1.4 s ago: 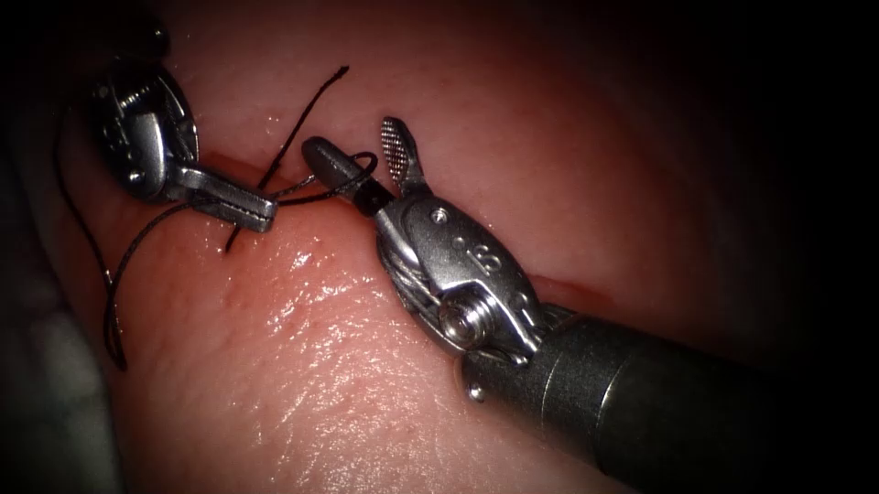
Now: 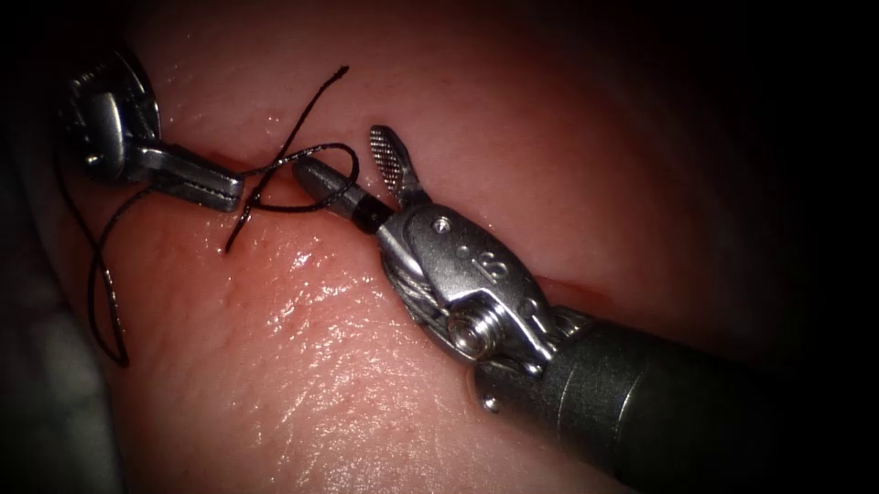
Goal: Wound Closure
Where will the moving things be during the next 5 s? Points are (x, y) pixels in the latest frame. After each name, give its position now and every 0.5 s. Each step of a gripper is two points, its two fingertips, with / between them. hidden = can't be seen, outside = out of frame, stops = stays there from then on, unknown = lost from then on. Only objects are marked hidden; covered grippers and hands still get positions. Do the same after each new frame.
black suture thread: (192, 214) (191, 213) (190, 208) (189, 200) (188, 195) (187, 205) (185, 215) (183, 214) (181, 206) stops
left gripper: (243, 187)/(235, 207) (212, 175)/(203, 199) (210, 153)/(203, 178) (228, 124)/(223, 149) (244, 110)/(240, 132) (249, 150)/(245, 170) (254, 191)/(250, 207) (251, 182)/(247, 203) (272, 150)/(266, 172) stops
right gripper: (298, 165)/(378, 129) (288, 142)/(319, 124) (260, 147)/(269, 135) (220, 171)/(226, 157) (189, 184)/(192, 169) (193, 159)/(200, 144) (198, 134)/(207, 119) (238, 91)/(251, 84) (262, 81)/(339, 86) (266, 78)/(337, 88) (270, 75)/(336, 90)

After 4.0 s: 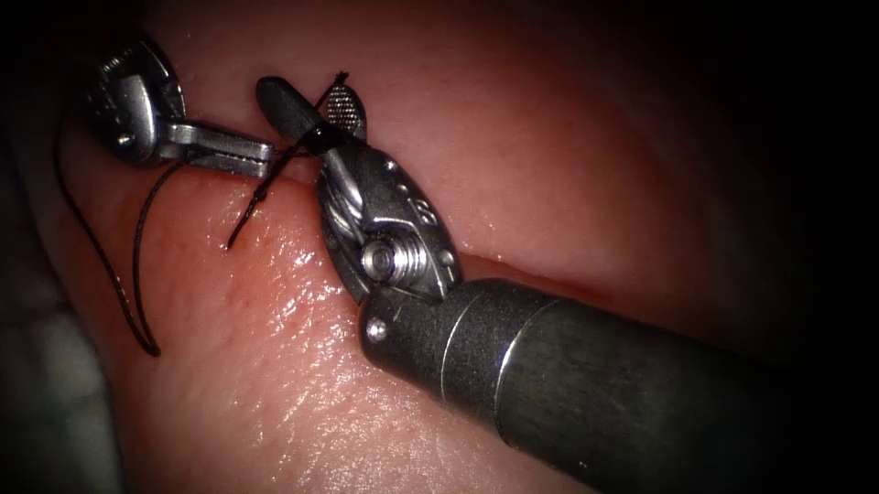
black suture thread: (181, 206) (182, 204) (184, 201) (184, 200) (183, 200) (183, 187) (183, 170) (183, 153) (186, 136) (190, 125) (190, 124)
left gripper: (272, 150)/(266, 172) (275, 150)/(269, 171) (278, 150)/(272, 170) (273, 150)/(268, 170) (264, 150)/(259, 170) (277, 104)/(272, 120) (295, 46)/(290, 57) (309, 0)/(305, 7) outside outside outside
right gripper: (262, 81)/(339, 86) (266, 78)/(337, 88) (270, 75)/(336, 90) (285, 75)/(331, 86) (306, 78)/(323, 77) (294, 112)/(306, 108) (273, 153)/(286, 148) (254, 193)/(267, 185) (234, 220)/(245, 208) (203, 236)/(213, 220) (196, 242)/(205, 225)

